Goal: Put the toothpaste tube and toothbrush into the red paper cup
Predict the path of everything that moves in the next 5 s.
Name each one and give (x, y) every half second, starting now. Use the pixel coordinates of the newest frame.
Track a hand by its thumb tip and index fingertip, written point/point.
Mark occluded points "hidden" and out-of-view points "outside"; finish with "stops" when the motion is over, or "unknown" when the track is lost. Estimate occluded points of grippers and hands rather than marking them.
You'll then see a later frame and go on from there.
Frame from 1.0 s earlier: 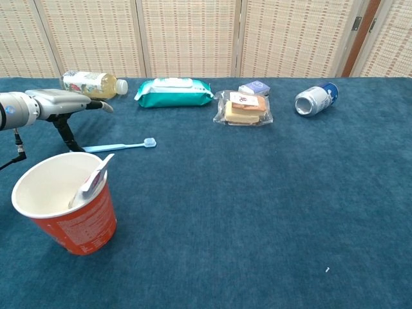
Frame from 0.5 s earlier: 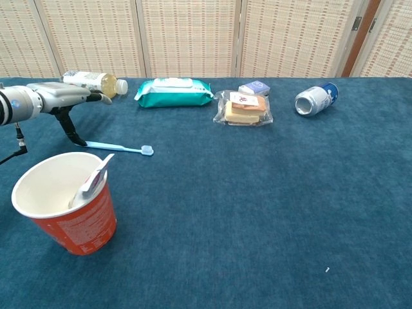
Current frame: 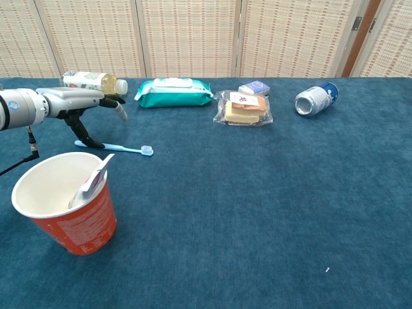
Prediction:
light blue toothbrush: (115, 147) (115, 147) (115, 147) (115, 147) (114, 148) (112, 146) (111, 142) (110, 136) (109, 120) (111, 107) (111, 99)
five-fingered robot hand: (103, 146)/(126, 119) (105, 144)/(116, 130) (108, 149)/(115, 138) (107, 151)/(112, 141) (107, 152)/(109, 144) (106, 150)/(108, 143) (106, 146)/(107, 139) (103, 140)/(105, 133) (101, 126)/(102, 120) (102, 115)/(104, 108) (101, 109)/(103, 103)

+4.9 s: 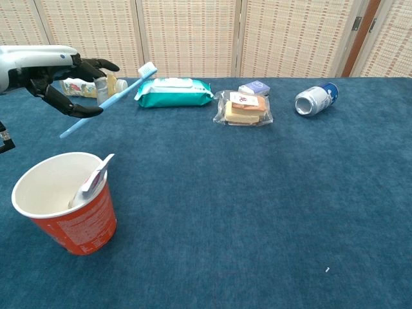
light blue toothbrush: (111, 100) (110, 88) (117, 96) (114, 102) (99, 106) (88, 103) (76, 112) (77, 125) (89, 160) (92, 169) (92, 169)
five-fingered robot hand: (102, 110)/(103, 104) (99, 101)/(102, 95) (106, 110)/(109, 104) (105, 116)/(108, 110) (91, 120)/(97, 116) (81, 120)/(88, 117) (71, 127)/(78, 125) (67, 138)/(83, 137) (60, 136)/(88, 118) (17, 106)/(50, 83) outside

